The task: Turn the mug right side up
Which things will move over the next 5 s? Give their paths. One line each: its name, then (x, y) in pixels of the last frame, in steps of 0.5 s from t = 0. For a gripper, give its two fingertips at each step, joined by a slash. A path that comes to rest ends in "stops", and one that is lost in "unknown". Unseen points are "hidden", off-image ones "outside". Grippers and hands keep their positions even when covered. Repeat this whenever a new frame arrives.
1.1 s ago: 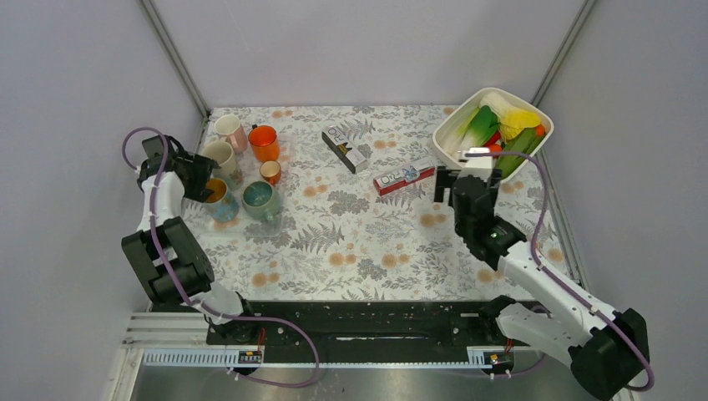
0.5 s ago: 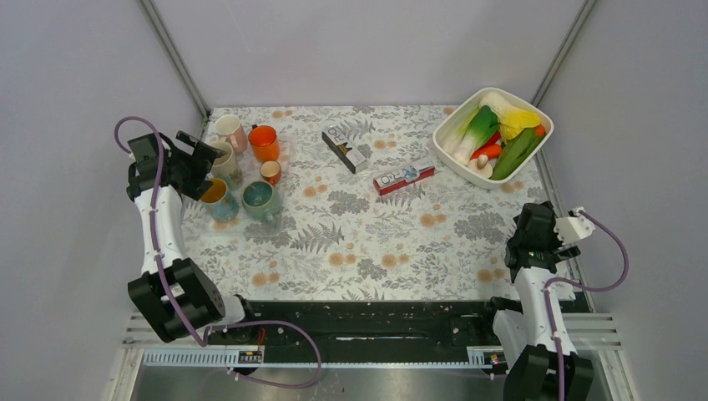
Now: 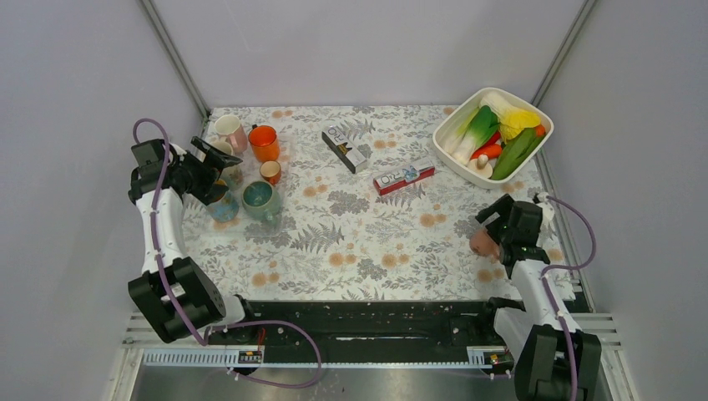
salmon pink mug: (483, 243) (421, 238) hidden (414, 236) (386, 214) (365, 180) (358, 168) (334, 156) (296, 148) (280, 153) (274, 158)
robot's left gripper: (228, 186)/(240, 160) (228, 185)/(240, 159) (224, 179)/(238, 157) (233, 174)/(250, 158) (288, 179)/(305, 178) (327, 177)/(337, 184) (346, 171)/(348, 172) (337, 158)/(338, 158) (306, 144)/(307, 144) (294, 154)/(294, 155) (285, 160)/(286, 161)
robot's right gripper: (479, 211)/(498, 232) (411, 211)/(439, 216) (413, 249)/(444, 245) (414, 242)/(418, 242) (382, 222)/(385, 221) (360, 190)/(362, 189) (352, 186)/(353, 185) (347, 186)/(365, 188) (350, 203)/(375, 203) (359, 210)/(384, 208) (361, 214)/(387, 212)

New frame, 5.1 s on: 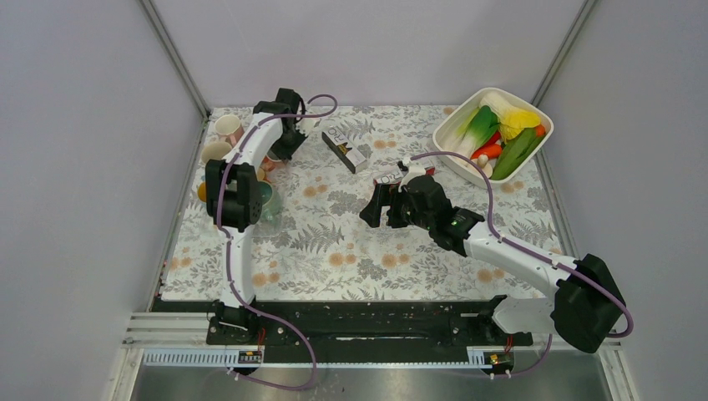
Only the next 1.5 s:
robot's left gripper: (285, 161)/(286, 162) (281, 164)/(290, 171) (277, 146)/(293, 158) (248, 185)/(277, 195)
robot's right gripper: (361, 214)/(387, 212) (361, 214)/(387, 212) (381, 208)/(410, 206) (451, 207)/(483, 213)

